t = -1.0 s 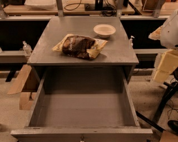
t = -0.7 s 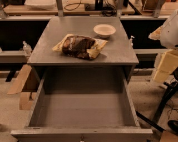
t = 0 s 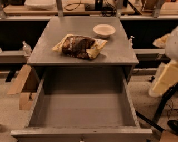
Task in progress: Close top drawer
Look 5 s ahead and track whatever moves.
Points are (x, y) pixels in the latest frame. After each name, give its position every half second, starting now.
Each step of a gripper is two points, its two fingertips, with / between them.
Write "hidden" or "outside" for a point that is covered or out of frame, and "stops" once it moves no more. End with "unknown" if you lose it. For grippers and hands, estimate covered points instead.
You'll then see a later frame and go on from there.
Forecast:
gray wooden drawer: (83, 103) (83, 103) (83, 103) (83, 103) (83, 103) (83, 103) (83, 103) (83, 103) (82, 98) (83, 94) (83, 88)
robot gripper with yellow fingers: (154, 44)/(152, 95) (151, 77)/(142, 107) (147, 108)/(143, 120) (143, 128)/(143, 132) (136, 137)/(136, 138) (129, 141)/(129, 141) (122, 141)/(121, 141) (114, 141)/(114, 141) (110, 138)/(109, 141) (104, 130)/(104, 132) (100, 121)/(99, 124)

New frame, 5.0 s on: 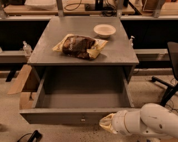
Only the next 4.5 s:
gray wooden drawer: (83, 88) (83, 86) (83, 82) (83, 77) (84, 70) (84, 66) (84, 64) (84, 63) (84, 62) (84, 61)
robot gripper with yellow fingers: (100, 121)/(99, 124) (99, 118)/(98, 120) (98, 117)/(98, 120) (97, 111)/(97, 113) (97, 104)/(96, 106) (96, 96)/(96, 99) (96, 91)/(96, 94) (96, 88)/(96, 90) (96, 88)/(96, 90) (97, 86)/(97, 88)

